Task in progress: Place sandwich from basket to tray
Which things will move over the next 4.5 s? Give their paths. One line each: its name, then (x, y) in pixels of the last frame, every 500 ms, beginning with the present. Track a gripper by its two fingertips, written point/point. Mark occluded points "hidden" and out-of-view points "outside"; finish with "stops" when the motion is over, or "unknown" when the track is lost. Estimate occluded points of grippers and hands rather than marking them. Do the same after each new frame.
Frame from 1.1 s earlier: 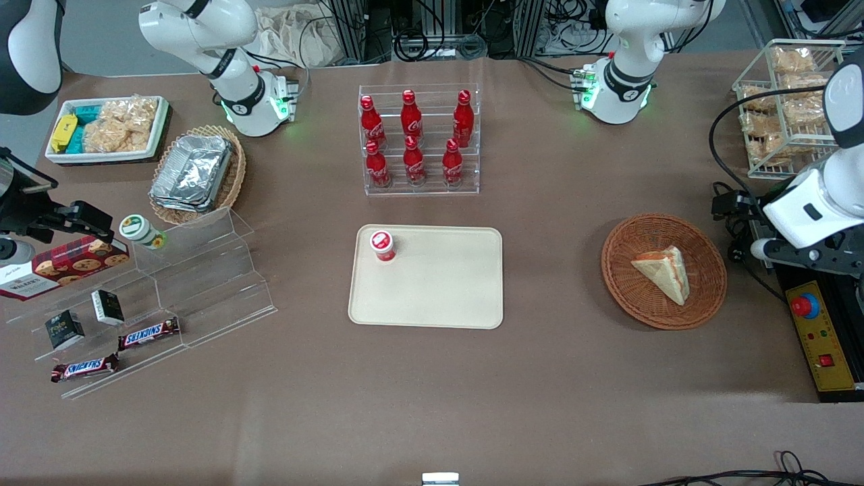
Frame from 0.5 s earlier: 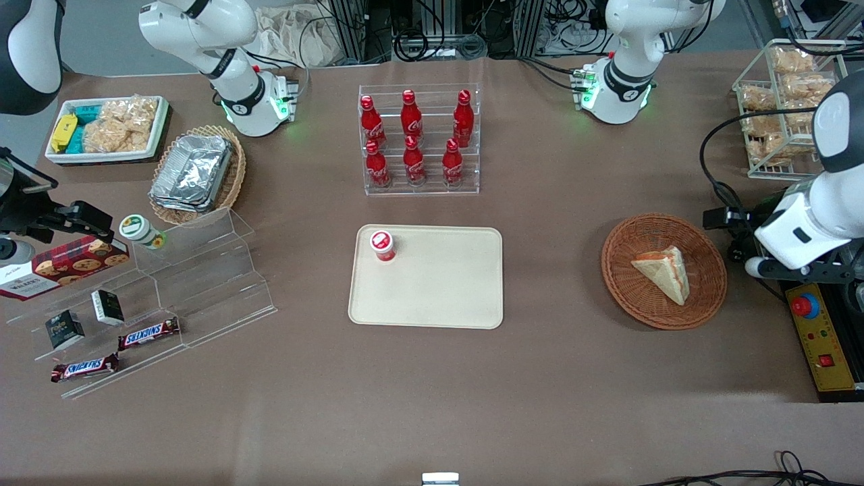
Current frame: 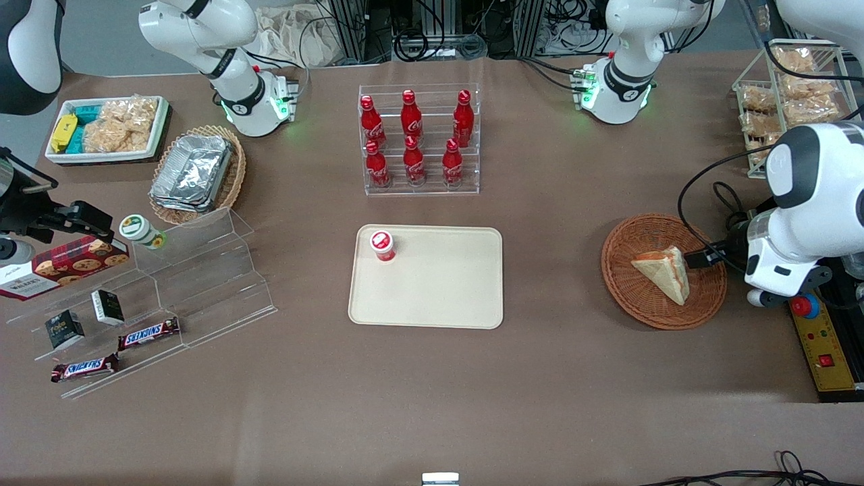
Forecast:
triangular sandwich: (664, 273) (664, 273) (664, 273) (665, 274) (667, 277) (645, 278) (556, 273) (481, 283) hidden (478, 286)
gripper: (691, 263)/(730, 245) (676, 274)/(702, 250) (664, 269)/(688, 244) (665, 272)/(677, 256) (675, 277)/(679, 271) (659, 269)/(664, 264) (543, 255)/(550, 253) (481, 271)/(487, 271) (470, 281)/(501, 278) (567, 268)/(612, 259)

